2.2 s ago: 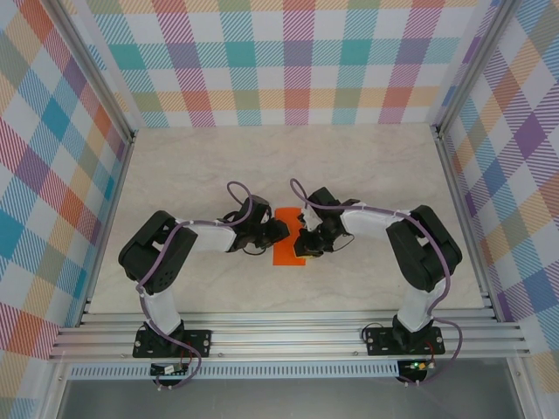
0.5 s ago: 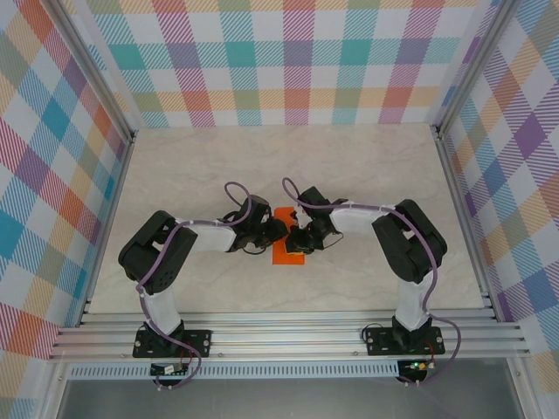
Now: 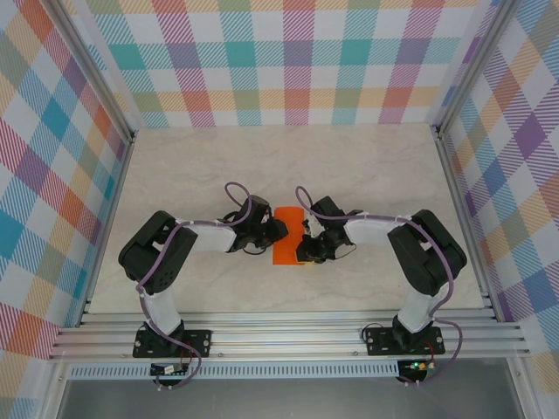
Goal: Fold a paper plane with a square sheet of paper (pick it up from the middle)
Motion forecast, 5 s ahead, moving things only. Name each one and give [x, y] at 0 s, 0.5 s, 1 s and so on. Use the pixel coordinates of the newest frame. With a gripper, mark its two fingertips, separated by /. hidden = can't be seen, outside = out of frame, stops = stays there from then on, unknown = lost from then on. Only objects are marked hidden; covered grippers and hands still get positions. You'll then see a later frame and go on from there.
robot's right gripper: [298, 262]/[302, 262] [300, 258]/[303, 259] [286, 243]/[289, 244] [290, 251]/[290, 252] [285, 244]/[286, 245] [290, 249]/[291, 249] [302, 262]/[305, 262] [300, 244]/[311, 247] [296, 243]/[305, 246] [293, 244]/[301, 246] [297, 244]/[298, 244]

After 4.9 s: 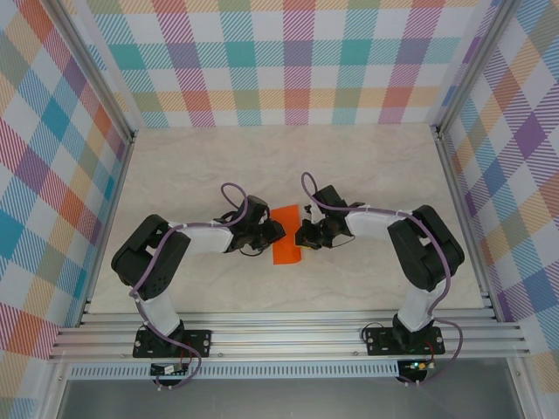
orange paper sheet: [286, 235] [323, 213] [327, 229] [316, 235] stops
robot's left gripper: [278, 238]/[283, 235] [259, 224]/[265, 220] [229, 228]/[239, 222] [223, 231]/[236, 224] [298, 229]/[302, 228] [306, 241]/[309, 241] [306, 241]/[309, 241] [306, 241]/[309, 241] [305, 241]/[309, 241] [305, 243]/[323, 246] [314, 254]/[333, 269]
robot's right gripper: [296, 245]/[297, 245] [327, 224]/[327, 224] [328, 238]/[331, 236] [280, 254]/[297, 249] [332, 235]/[347, 241] [325, 234]/[336, 240] [322, 228]/[332, 232] [321, 230]/[331, 235] [323, 232]/[327, 234] stops

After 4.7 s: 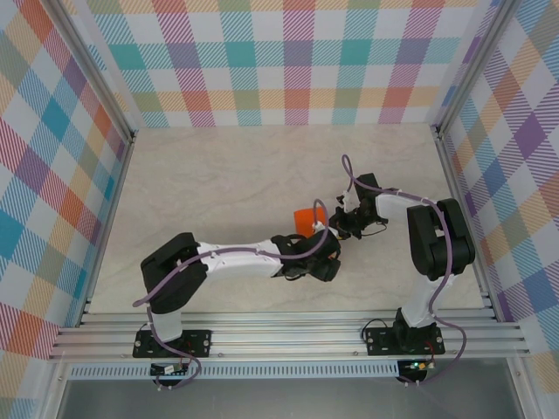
robot's left gripper: [311, 255]/[331, 266] [313, 250]/[329, 262] [317, 254]/[318, 255] [316, 252]/[316, 252] [315, 252]/[315, 252] [314, 248]/[314, 248] [309, 241]/[309, 241] [306, 242]/[307, 242] [304, 240]/[304, 240] stops
robot's right gripper: [324, 234]/[325, 234] [324, 234]/[325, 234] [324, 235]/[326, 236] [326, 228]/[331, 231] [317, 217]/[320, 218] [320, 226]/[322, 227] stops

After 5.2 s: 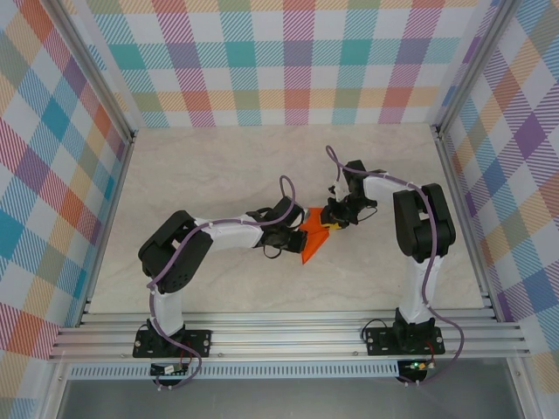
robot's right gripper: [321, 225]/[326, 227] [321, 226]/[326, 227] [321, 226]/[326, 227] [324, 216]/[329, 217] [312, 236]/[314, 237] [313, 241]/[315, 242] [314, 241]/[316, 242] [319, 238]/[321, 239] [323, 232]/[325, 234] [324, 234]/[326, 235] [320, 240]/[321, 241]

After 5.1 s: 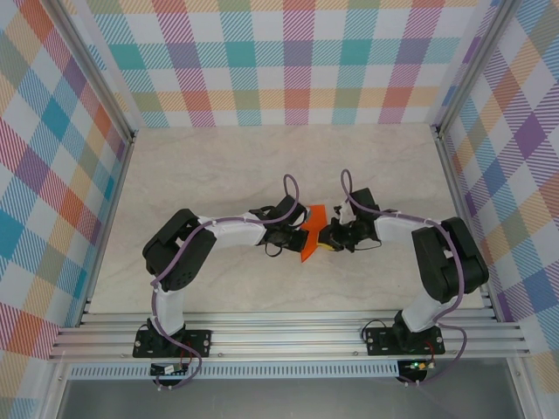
robot's left gripper: [301, 242]/[302, 242] [301, 242]/[302, 242] [300, 242]/[301, 242] [299, 242]/[300, 242] [299, 242]/[300, 242] [299, 241]/[300, 242] [299, 241]/[300, 242] [299, 241]/[300, 242] [299, 241]/[300, 241] [298, 241]/[300, 242] [289, 232]/[301, 235]
robot's right gripper: [317, 243]/[318, 244] [310, 247]/[311, 248] [310, 247]/[311, 248] [305, 252]/[307, 253] [303, 254]/[304, 255] [300, 257]/[302, 259] [300, 260]/[302, 261] [301, 258]/[303, 259] [316, 242]/[318, 243] [313, 235]/[315, 236] [313, 237]/[315, 238]

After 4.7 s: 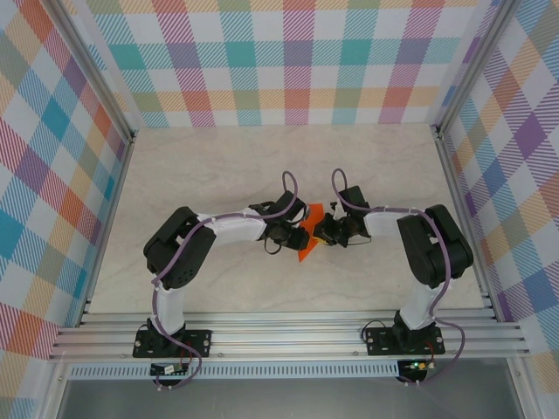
robot's left gripper: [297, 240]/[303, 243] [294, 228]/[300, 229] [304, 250]/[307, 250] [303, 253]/[305, 253] [302, 253]/[304, 253] [301, 254]/[302, 254] [299, 255]/[301, 255] [299, 255]/[301, 255] [299, 255]/[301, 256] [299, 255]/[302, 255] [303, 255]/[309, 255]
robot's right gripper: [313, 237]/[314, 238] [313, 237]/[315, 238] [313, 237]/[314, 238] [313, 237]/[315, 238] [310, 237]/[312, 238] [319, 229]/[321, 230] [321, 225]/[324, 227] [315, 238]/[318, 240] [323, 226]/[326, 228] [308, 239]/[310, 241] [309, 239]/[311, 240]

